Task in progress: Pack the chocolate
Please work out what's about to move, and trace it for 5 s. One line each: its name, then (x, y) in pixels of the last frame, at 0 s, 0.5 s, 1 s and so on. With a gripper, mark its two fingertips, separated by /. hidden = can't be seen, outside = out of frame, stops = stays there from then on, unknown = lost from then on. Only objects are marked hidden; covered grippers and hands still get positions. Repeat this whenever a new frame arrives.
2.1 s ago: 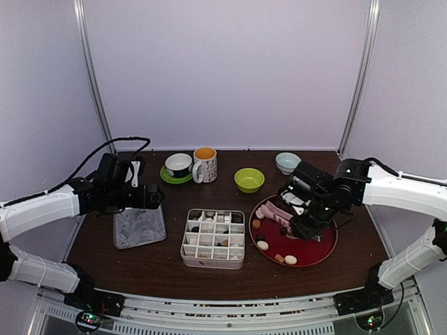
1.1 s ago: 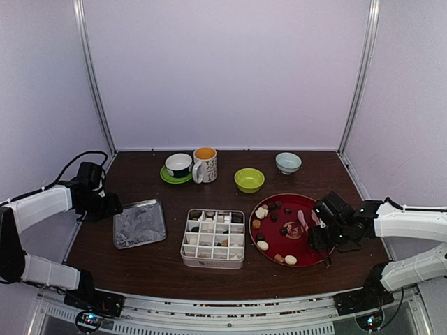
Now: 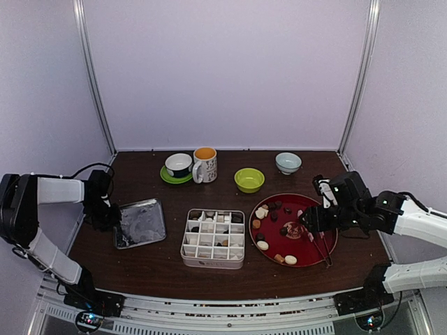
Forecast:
pink tin lid with rabbit picture: (140, 224) (139, 218) (127, 191) (146, 174) (164, 170) (181, 169) (188, 172) (193, 179) (195, 184) (195, 188) (193, 191)
robot's left gripper: (112, 229)/(119, 226) (112, 224)/(112, 224) (98, 197)/(98, 197) (115, 179)/(115, 179) (147, 176)/(147, 176) (152, 172)/(152, 172) (160, 174)/(160, 174) (166, 181)/(166, 181) (167, 184)/(167, 184) (167, 185)/(168, 184) (159, 171)/(167, 167)
robot's right gripper: (300, 218)/(316, 215) (300, 216)/(317, 213) (291, 212)/(307, 210) (278, 180)/(294, 177) (279, 171)/(302, 154) (264, 193)/(280, 154) (256, 207)/(262, 163) (231, 201)/(227, 175) (222, 201)/(217, 186) (219, 198)/(217, 192) (220, 201)/(218, 197)

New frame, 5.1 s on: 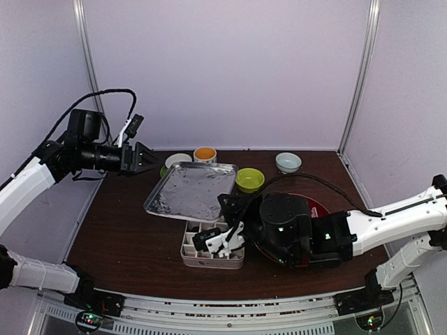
pink tin lid with rabbit picture: (192, 191) (187, 171) (208, 168) (209, 183) (213, 203) (202, 205) (203, 221) (206, 227) (208, 227) (212, 228) (215, 230)
robot's left gripper: (155, 166)/(164, 162) (130, 135)/(137, 138) (136, 136)/(143, 141) (144, 149)/(151, 153) (144, 170)/(157, 171) (146, 191)/(159, 190) (155, 210)/(167, 207) (169, 227)/(178, 223) (177, 233)/(185, 229) (183, 231)/(186, 229) (188, 231)/(190, 230)
robot's right gripper: (221, 202)/(219, 198) (228, 187)/(229, 182) (240, 186)/(241, 182) (233, 198)/(234, 195) (226, 205)/(226, 204) (218, 198)/(219, 198) (216, 216)/(216, 216) (227, 214)/(228, 215) (231, 215)/(231, 216) (235, 217)/(236, 218) (237, 206)/(249, 215)

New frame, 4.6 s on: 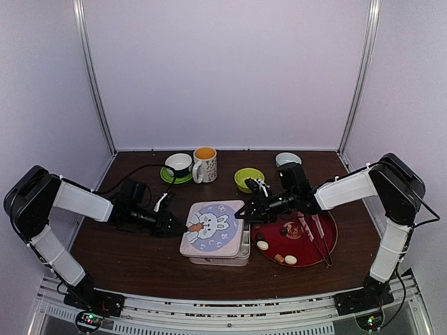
robot's left gripper: (184, 231)/(187, 230) (188, 231)/(190, 230) (186, 225)/(189, 223) (176, 218)/(185, 216) (181, 227)/(187, 225) (187, 230)/(190, 229) (190, 230)/(193, 229) (191, 230)/(193, 229) (191, 230)/(195, 228) (189, 223)/(193, 222) (186, 216)/(195, 214)
robot's right gripper: (237, 215)/(239, 219) (239, 206)/(251, 215) (251, 200)/(269, 204) (256, 212)/(277, 213) (241, 228)/(260, 229) (237, 228)/(254, 231) (237, 230)/(252, 233) (243, 242)/(255, 244) (244, 250)/(249, 252) (234, 255)/(238, 256) (238, 246)/(247, 245)

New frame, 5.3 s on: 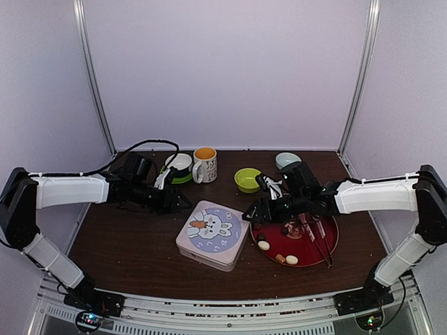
pink tin lid with rabbit picture: (214, 232) (214, 232) (214, 232) (214, 234) (200, 245) (197, 248) stops
pink tin box with chocolate compartments: (214, 237) (214, 237) (214, 237) (214, 239) (201, 250) (198, 253) stops
robot's left gripper: (181, 209)/(191, 207) (173, 236)/(180, 234) (181, 250)/(186, 248) (181, 245)/(185, 242) (169, 230)/(175, 227) (171, 228)/(176, 226) (172, 227)/(178, 225) (174, 226)/(179, 225) (170, 227)/(179, 225) (163, 230)/(171, 227) (163, 255)/(171, 253)
robot's right gripper: (243, 217)/(255, 217) (233, 204)/(245, 204) (228, 214)/(238, 215) (230, 220)/(238, 222) (221, 243)/(230, 246) (223, 232)/(232, 237) (226, 230)/(231, 234) (229, 231)/(231, 233) (232, 230)/(238, 234) (230, 254)/(238, 255) (228, 271)/(235, 272)

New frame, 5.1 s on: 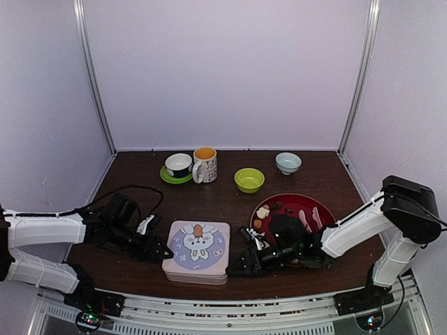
robot's left gripper: (164, 258)/(172, 256) (170, 257)/(177, 255) (171, 256)/(177, 254) (171, 256)/(178, 254) (169, 254)/(176, 251) (167, 224)/(168, 224) (180, 212)/(180, 212) (181, 226)/(181, 226) (179, 233)/(179, 233) (178, 248)/(178, 248) (169, 261)/(169, 261)
robot's right gripper: (227, 271)/(234, 273) (224, 271)/(232, 272) (227, 271)/(232, 273) (229, 274)/(233, 275) (234, 268)/(239, 269) (237, 231)/(238, 231) (222, 224)/(222, 224) (226, 229)/(227, 229) (225, 244)/(225, 244) (222, 263)/(222, 263) (228, 264)/(228, 264)

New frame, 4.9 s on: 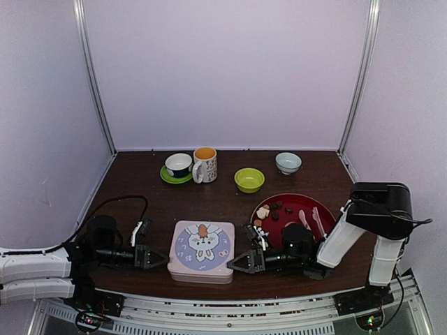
pink tin lid with rabbit picture: (202, 248) (204, 247) (204, 247) (204, 247) (206, 247) (216, 248) (213, 247) stops
pink tin box with chocolate compartments: (202, 253) (204, 251) (204, 251) (204, 251) (206, 251) (216, 252) (213, 251) stops
robot's left gripper: (168, 260)/(168, 260) (169, 262)/(169, 262) (171, 269)/(171, 269) (181, 281)/(181, 281) (185, 277)/(185, 277) (180, 246)/(180, 246) (186, 233)/(186, 233) (192, 212)/(192, 212) (196, 215)/(196, 215) (192, 227)/(192, 227) (180, 245)/(180, 245)
robot's right gripper: (228, 264)/(228, 264) (222, 253)/(222, 253) (213, 209)/(214, 209) (221, 214)/(221, 214) (222, 219)/(222, 219) (245, 242)/(245, 242) (245, 254)/(245, 254) (243, 230)/(243, 230) (239, 233)/(239, 233) (229, 239)/(229, 239) (235, 253)/(235, 253)

